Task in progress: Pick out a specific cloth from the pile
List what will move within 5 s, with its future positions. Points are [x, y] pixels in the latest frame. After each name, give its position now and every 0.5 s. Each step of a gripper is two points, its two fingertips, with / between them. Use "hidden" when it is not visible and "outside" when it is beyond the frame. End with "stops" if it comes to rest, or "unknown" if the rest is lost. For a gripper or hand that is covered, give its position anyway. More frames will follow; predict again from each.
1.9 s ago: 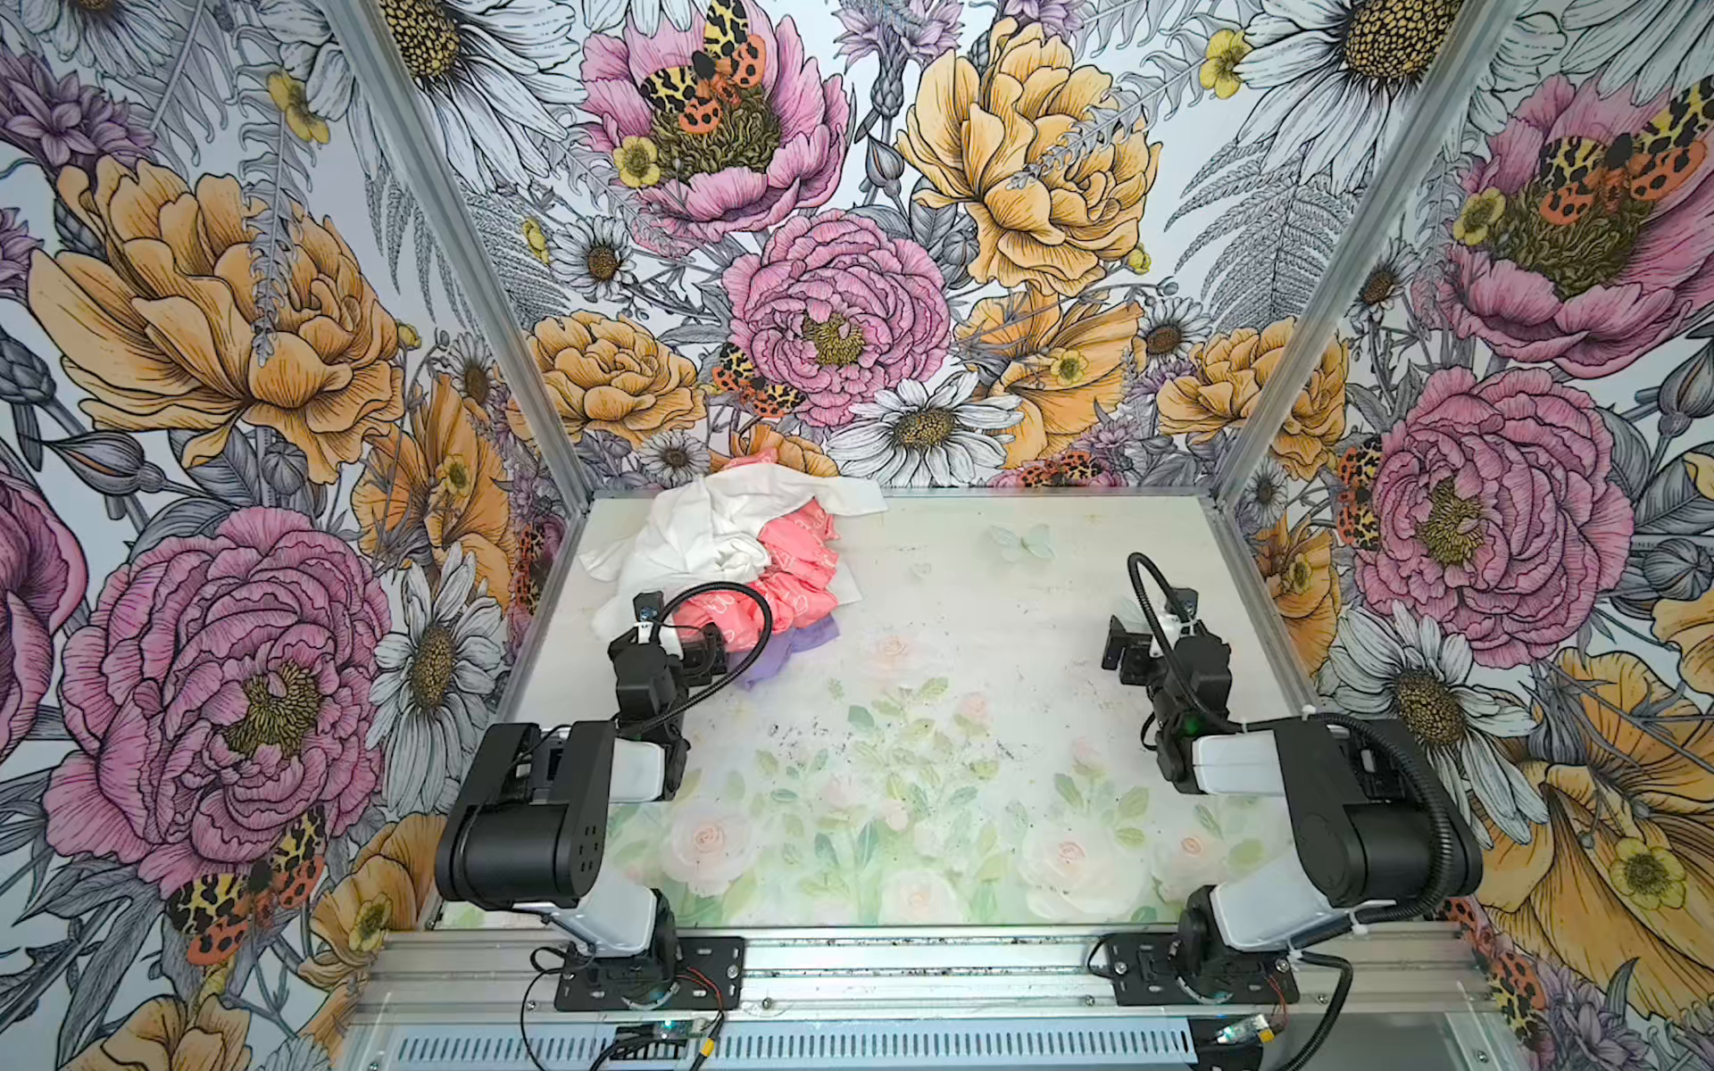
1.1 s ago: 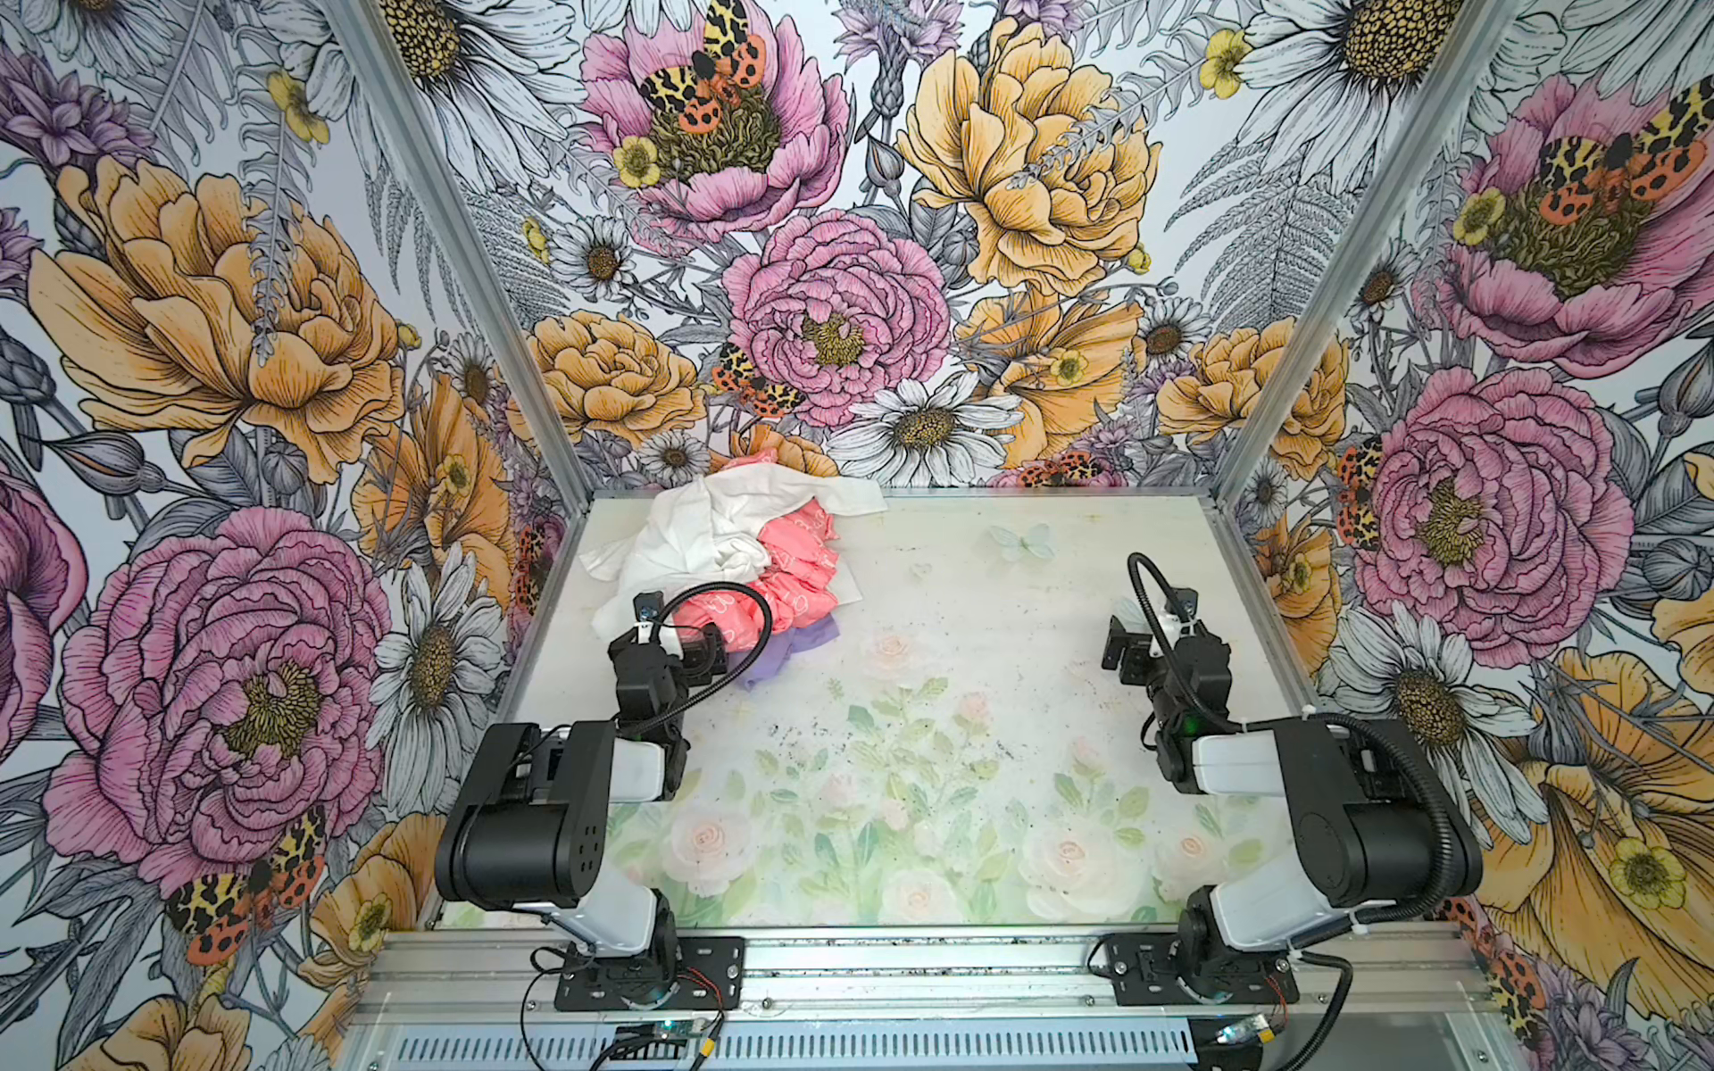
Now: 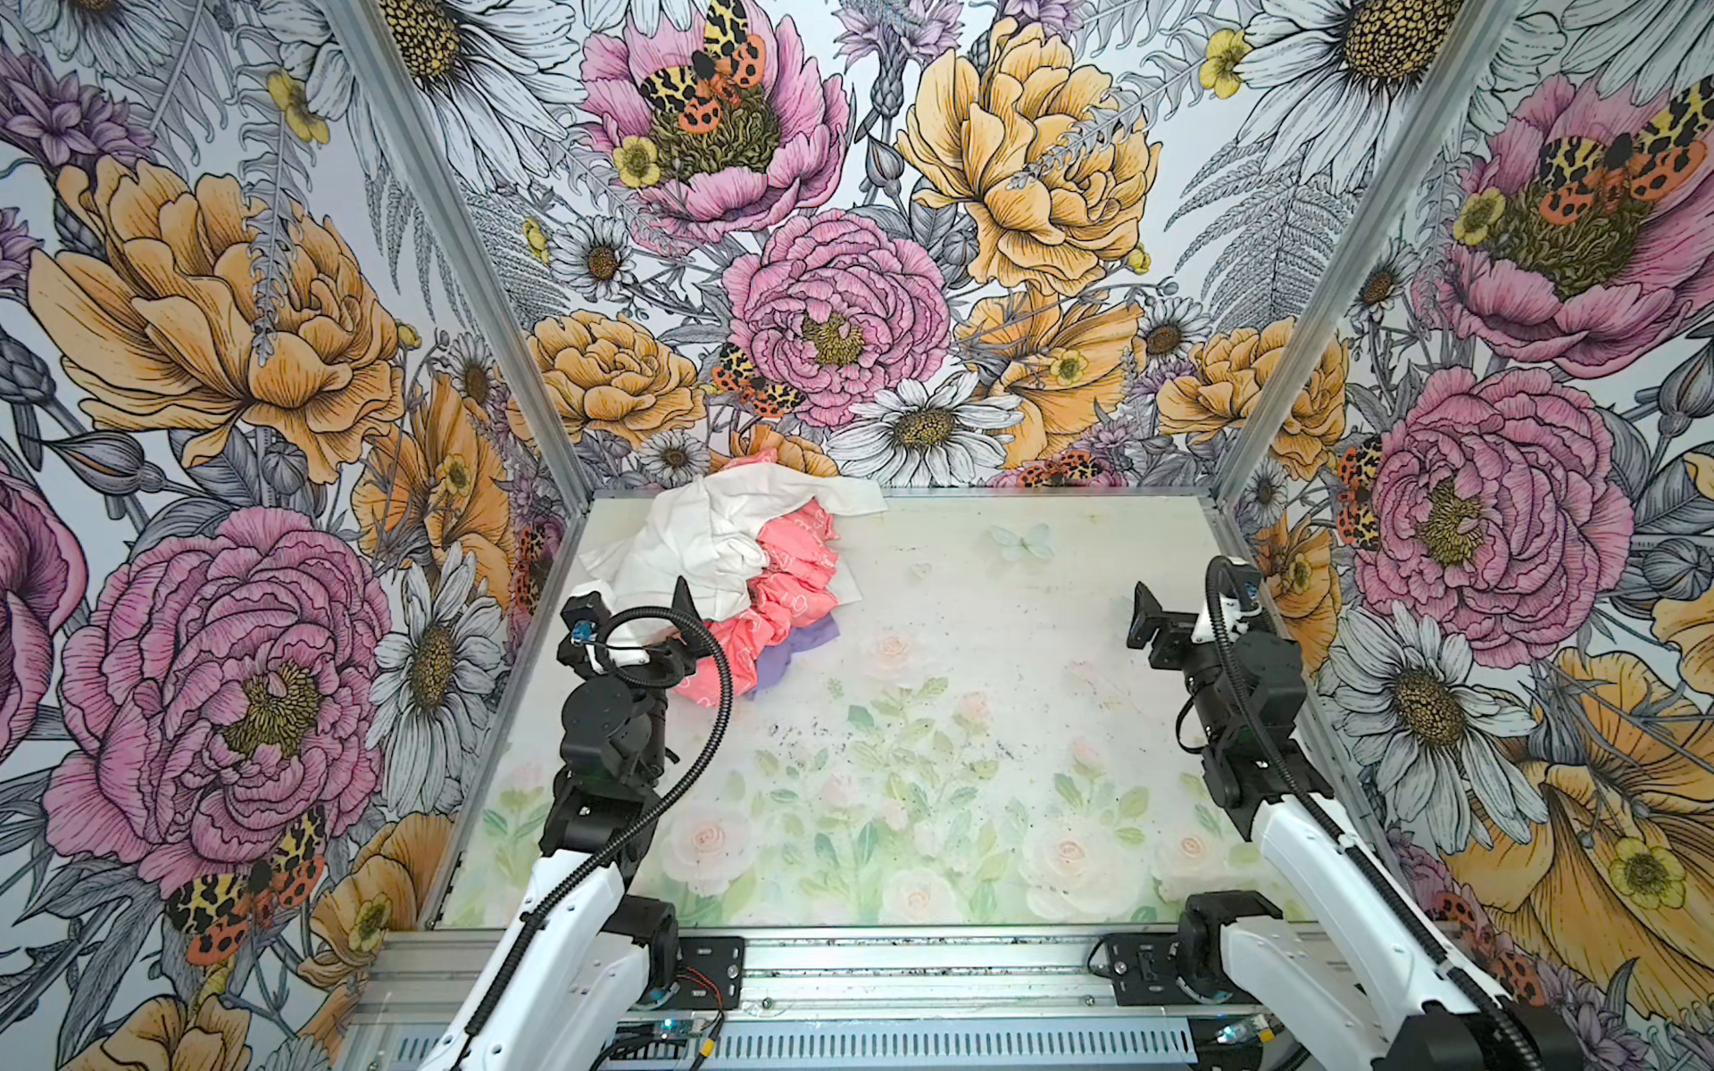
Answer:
robot's left gripper: [603, 600]/[683, 582] [738, 576]/[810, 584] [776, 621]/[833, 640] [781, 646]/[822, 665] [770, 659]/[802, 678] [761, 662]/[785, 678] [768, 663]/[769, 664] [765, 632]/[767, 633] [768, 603]/[770, 604] [773, 588]/[775, 588] [785, 561]/[787, 561]
robot's right gripper: [1139, 586]/[1216, 592] [1097, 577]/[1168, 573] [1084, 589]/[1151, 583] [1083, 590]/[1149, 585] stops

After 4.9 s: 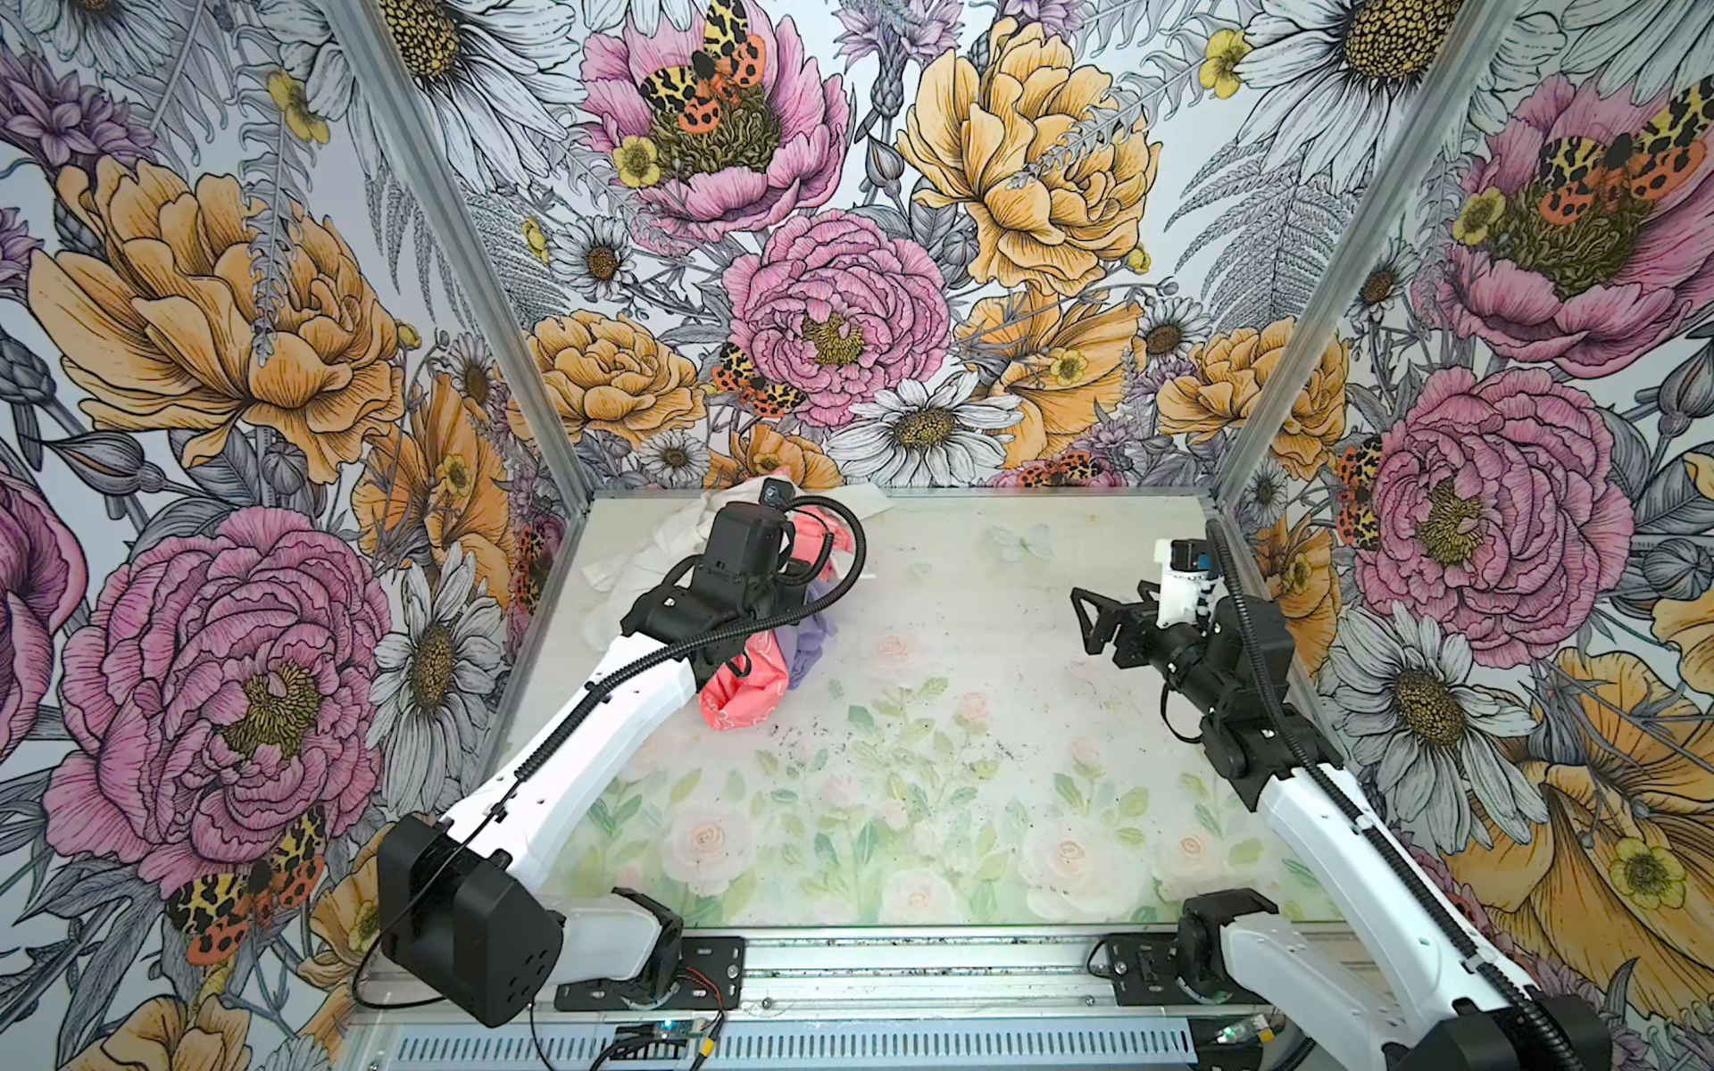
purple cloth: [787, 621] [802, 615] [814, 607] [842, 568] [900, 532] [960, 555] [968, 614] [959, 637] stops
coral pink cloth: [769, 624] [781, 632] [787, 644] [791, 658] [803, 656] stops
robot's left gripper: [781, 567]/[783, 567] [794, 544]/[796, 545] [804, 515]/[806, 515] [830, 436]/[832, 436] [900, 373]/[902, 374] [1005, 373]/[1007, 374] [996, 525]/[998, 526] [960, 626]/[961, 627] [934, 591]/[981, 609] [871, 589]/[937, 618] [815, 637]/[882, 666]
robot's right gripper: [1074, 592]/[1138, 586] [1071, 593]/[1134, 586] [1068, 594]/[1129, 586] [1060, 593]/[1121, 583] [1052, 586]/[1112, 573] [1063, 581]/[1126, 569] [1063, 582]/[1125, 571] [1051, 593]/[1112, 585] [1046, 598]/[1106, 591] [998, 600]/[1057, 589] [948, 637]/[997, 619]

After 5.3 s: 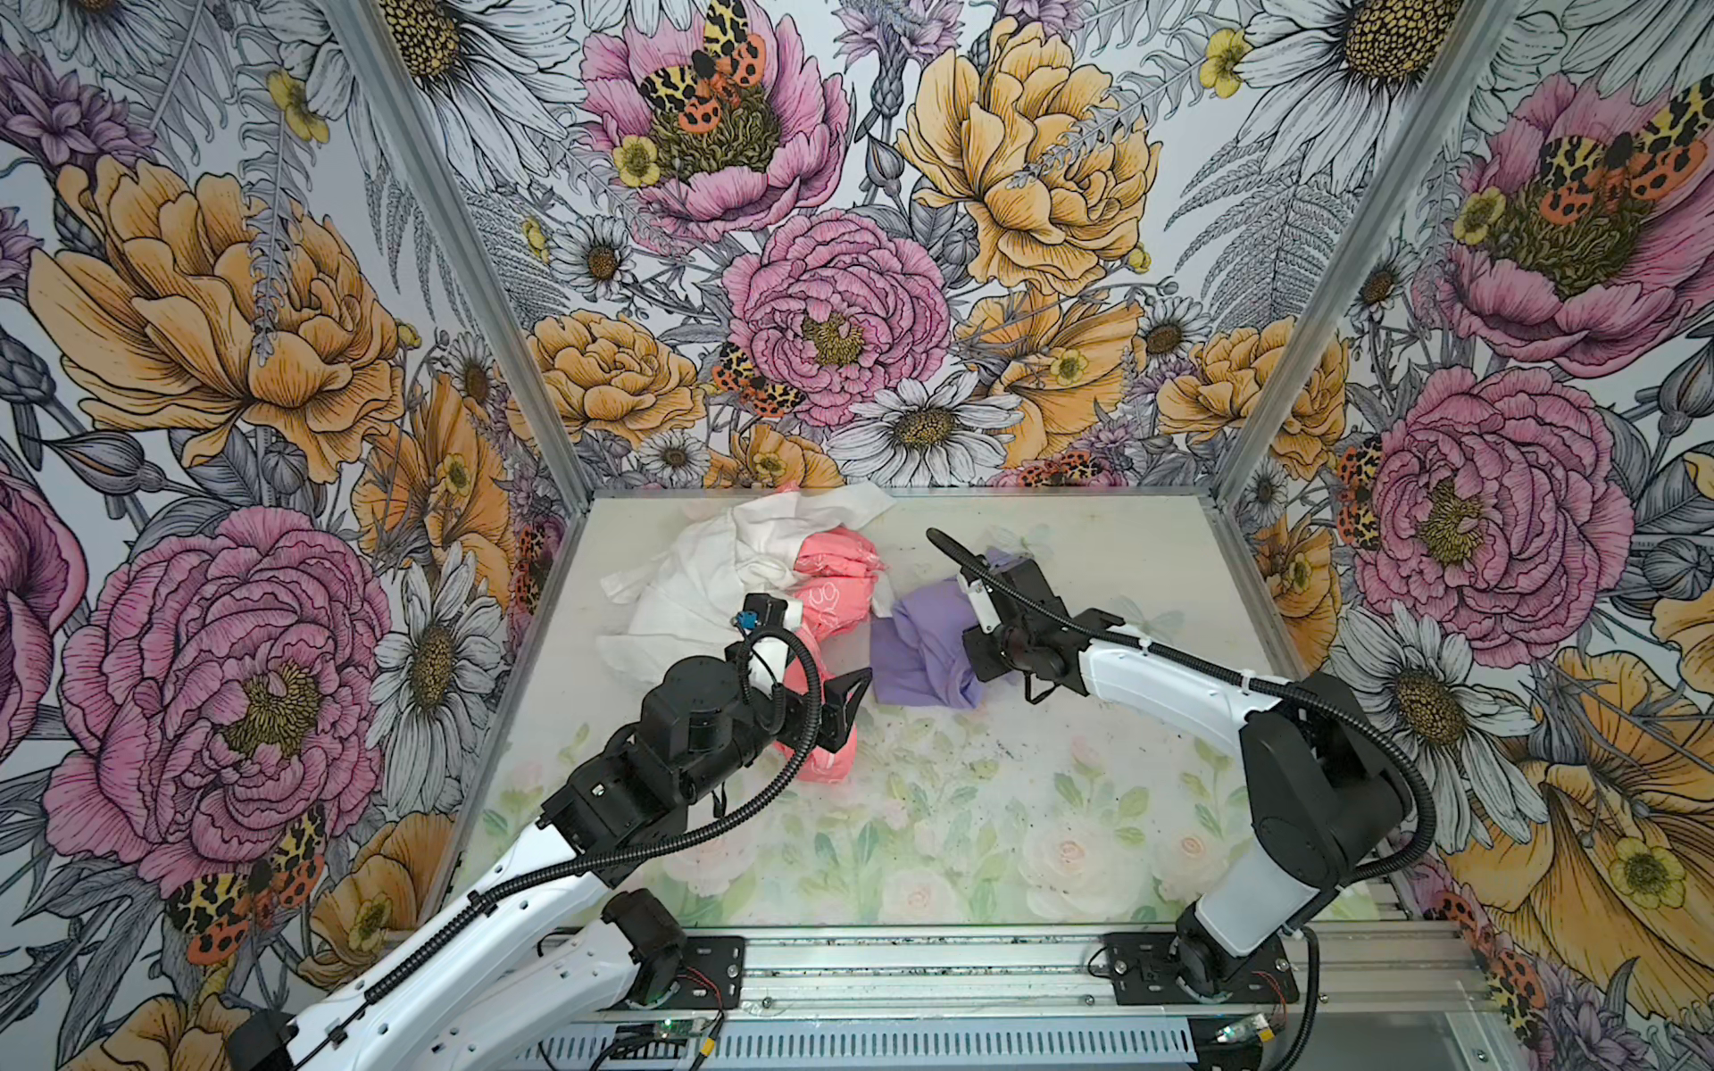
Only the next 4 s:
purple cloth: [959, 637] [972, 626] [1037, 596] [1076, 596] [1055, 619] stops
robot's left gripper: [801, 645]/[868, 674] [766, 648]/[839, 668] [763, 644]/[836, 661] [756, 636]/[831, 652] [676, 613]/[754, 605] [616, 649]/[689, 627] [625, 641]/[696, 627] [633, 619]/[701, 609] [639, 622]/[706, 613]
robot's right gripper: [968, 645]/[990, 636] [1030, 591]/[1036, 590] [1174, 453]/[1181, 454] [1112, 511]/[1146, 510] [1071, 570]/[1139, 565] [1107, 630]/[1176, 635] stops

